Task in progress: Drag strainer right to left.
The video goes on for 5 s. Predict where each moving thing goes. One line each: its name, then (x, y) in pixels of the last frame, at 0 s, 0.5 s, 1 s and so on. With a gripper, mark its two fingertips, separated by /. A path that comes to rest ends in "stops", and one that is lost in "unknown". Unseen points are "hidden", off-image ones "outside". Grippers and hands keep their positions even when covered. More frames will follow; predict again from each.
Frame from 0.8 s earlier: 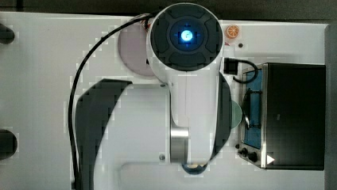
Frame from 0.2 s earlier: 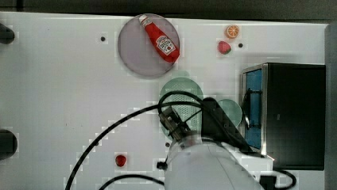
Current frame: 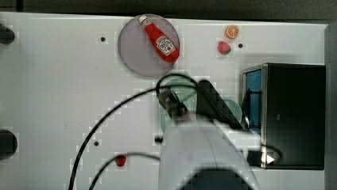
green oval strainer: (181, 111) (181, 111) (181, 111) (174, 112) (166, 112) (163, 113) (156, 114) (139, 118) (123, 121) (110, 121) (97, 117)
gripper: (195, 134)/(172, 102) (182, 124)/(171, 101) (175, 127)/(173, 105) (161, 122)/(160, 101) (156, 123)/(154, 103) (150, 124)/(147, 104) (138, 125)/(136, 104) (122, 130)/(122, 109) (105, 133)/(104, 111) (92, 130)/(93, 109) (78, 124)/(80, 103)

